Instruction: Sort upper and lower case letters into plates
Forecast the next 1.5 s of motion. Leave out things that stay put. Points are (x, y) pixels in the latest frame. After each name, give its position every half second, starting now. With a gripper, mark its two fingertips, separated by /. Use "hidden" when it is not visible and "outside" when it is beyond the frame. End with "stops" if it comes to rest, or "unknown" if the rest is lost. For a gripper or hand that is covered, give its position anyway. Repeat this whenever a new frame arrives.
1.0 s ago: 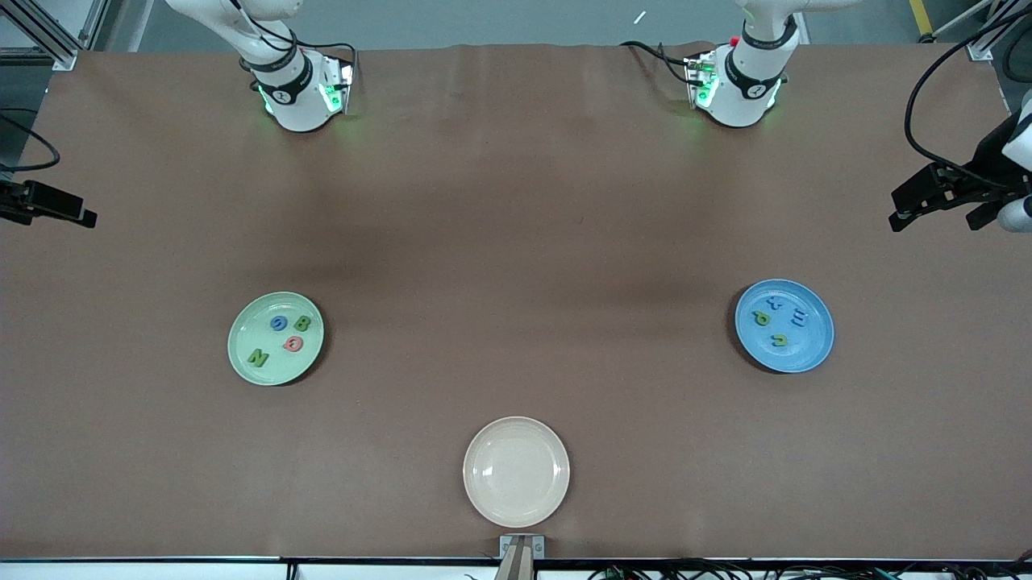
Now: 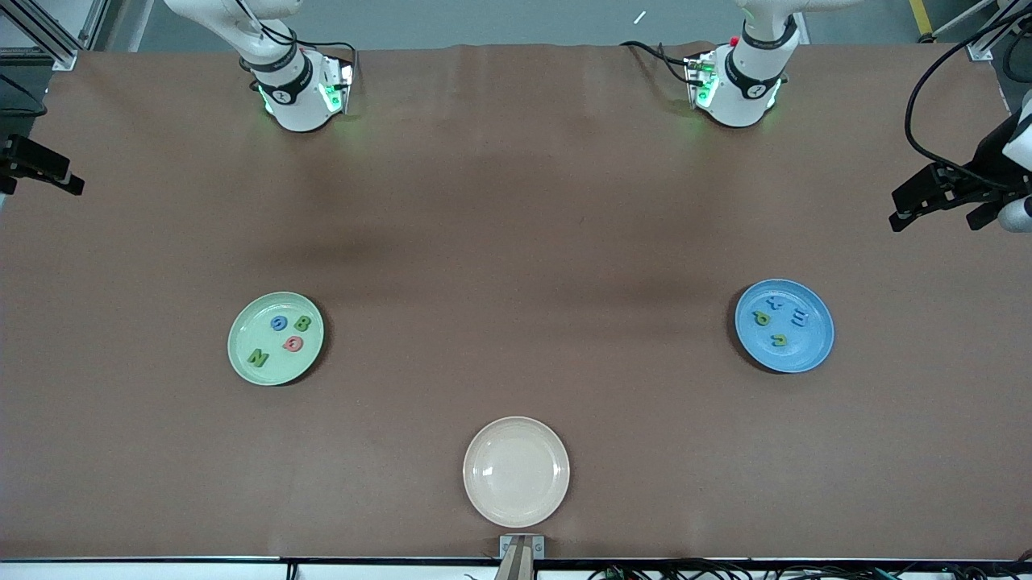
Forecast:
robot's right gripper: (20, 190)/(82, 190) (3, 174)/(67, 175) (0, 167)/(66, 167) (30, 171)/(95, 170)

